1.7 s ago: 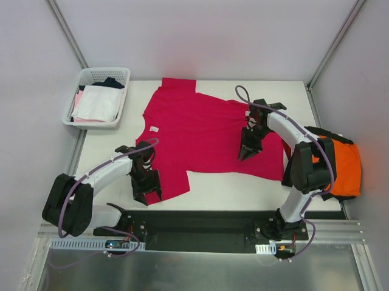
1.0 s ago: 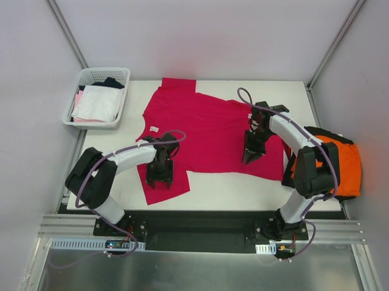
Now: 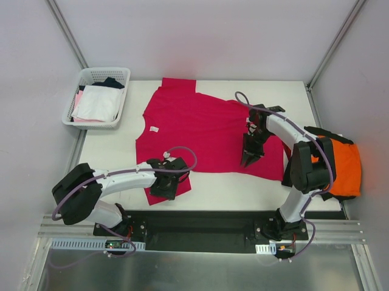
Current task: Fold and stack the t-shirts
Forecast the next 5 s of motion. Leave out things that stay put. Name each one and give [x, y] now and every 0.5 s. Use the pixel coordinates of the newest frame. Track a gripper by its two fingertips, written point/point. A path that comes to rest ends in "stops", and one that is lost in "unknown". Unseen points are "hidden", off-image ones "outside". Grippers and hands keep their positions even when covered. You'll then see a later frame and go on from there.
crimson t-shirt: [202, 136] [202, 136] [202, 135] [202, 135] [203, 134] [203, 133] [204, 132] [205, 129] [207, 126] stops
robot's left gripper: [158, 194]/[169, 197] [165, 190]/[175, 193] [170, 191]/[171, 192] [164, 191]/[165, 191] [168, 176]/[169, 176] [162, 169]/[162, 169] [155, 150]/[156, 150] [162, 140]/[163, 140] [160, 119]/[161, 118] [158, 129]/[171, 128] [161, 137]/[172, 135]
robot's right gripper: [241, 165]/[245, 166] [243, 168]/[246, 169] [243, 169]/[247, 170] [243, 169]/[246, 170] [244, 173]/[247, 173] [265, 176]/[269, 177] [272, 179]/[276, 181] [270, 179]/[275, 180] [269, 179]/[273, 181] stops

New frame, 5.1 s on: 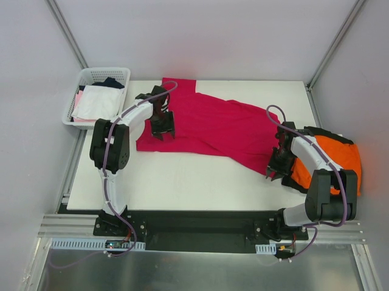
robot's left gripper: [163, 139]/[174, 137] [170, 129]/[179, 128] [170, 128]/[178, 127] [177, 128]/[178, 128] [182, 114]/[183, 113] [188, 117]/[190, 116] [176, 143]/[178, 142] [173, 143]/[175, 143] [171, 145]/[173, 144] stops
robot's right gripper: [267, 177]/[271, 179] [267, 177]/[271, 179] [267, 176]/[271, 178] [267, 177]/[271, 178] [267, 177]/[271, 179] [268, 178]/[272, 179] [267, 178]/[277, 184] [264, 171]/[273, 177] [267, 169]/[275, 175] [268, 172]/[276, 177] [272, 175]/[272, 175]

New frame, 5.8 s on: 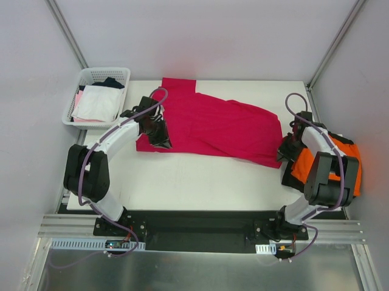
robot's left gripper: [169, 146]/[172, 146] [168, 147]/[171, 146] [168, 148]/[171, 147] [168, 149]/[170, 148] [168, 149]/[171, 148] [167, 149]/[170, 148] [168, 149]/[170, 148] [168, 148]/[171, 147] [171, 144]/[173, 144] [170, 143]/[173, 142] [177, 135]/[178, 135]
robot's right gripper: [278, 160]/[278, 160] [282, 149]/[282, 149] [279, 154]/[279, 154] [277, 168]/[277, 168] [272, 161]/[272, 161] [271, 150]/[271, 150] [275, 138]/[275, 138] [278, 136]/[278, 136] [283, 140]/[283, 140] [281, 134]/[285, 137] [268, 134]/[268, 134]

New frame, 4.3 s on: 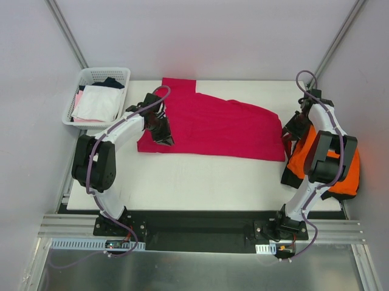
crimson t-shirt: [206, 125] [206, 125] [206, 125] [201, 127] [197, 129] stops
robot's left gripper: [171, 144]/[174, 143] [173, 137]/[175, 136] [178, 134]/[179, 134] [161, 138]/[163, 137] [157, 146]/[159, 145] [156, 151]/[158, 150] [151, 151]/[153, 150] [144, 156]/[146, 155] [150, 161]/[152, 160] [155, 161]/[156, 160] [168, 123]/[169, 123]
robot's right gripper: [282, 137]/[286, 140] [278, 133]/[278, 134] [255, 137]/[255, 137] [243, 139]/[243, 139] [241, 143]/[241, 143] [242, 151]/[242, 151] [240, 149]/[240, 149] [234, 147]/[234, 147] [234, 148]/[234, 148] [234, 154]/[234, 154] [228, 137]/[228, 137]

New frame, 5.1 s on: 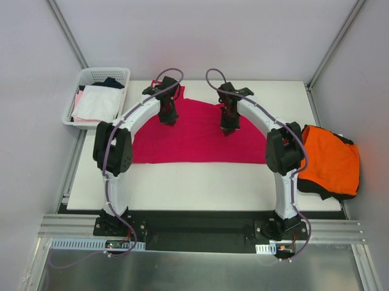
crimson t-shirt: [195, 130] [195, 131] [195, 136] [196, 144] [194, 151] stops
robot's left gripper: [171, 125]/[172, 124] [169, 133]/[169, 133] [167, 140]/[168, 140] [168, 148]/[169, 148] [166, 159]/[167, 159] [166, 159]/[167, 159] [174, 137]/[180, 137] [180, 139]/[187, 139] [176, 143]/[183, 142] stops
robot's right gripper: [227, 135]/[227, 135] [226, 134]/[226, 134] [231, 149]/[231, 149] [237, 160]/[237, 160] [241, 171]/[241, 171] [232, 152]/[232, 152] [245, 134]/[254, 137] [256, 123]/[267, 129] [253, 127]/[253, 127] [257, 131]/[257, 131] [251, 132]/[259, 137]

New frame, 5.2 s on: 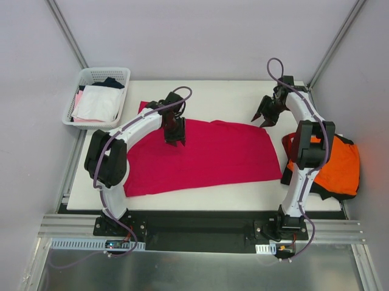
crimson t-shirt: [194, 153] [194, 154] [193, 154] [192, 155] [189, 156] [185, 158] stops
robot's left gripper: [177, 145]/[184, 144] [174, 150]/[181, 150] [173, 150]/[180, 150] [173, 150]/[180, 150] [175, 149]/[182, 149] [174, 151]/[181, 151] [173, 153]/[180, 153] stops
robot's right gripper: [252, 121]/[260, 126] [250, 125]/[257, 130] [251, 133]/[251, 133] [251, 133]/[251, 133] [248, 148]/[248, 148] [242, 163]/[247, 165] [246, 145]/[251, 147] [244, 146]/[248, 148] [243, 141]/[248, 144] [239, 151]/[246, 154] [238, 150]/[245, 153]

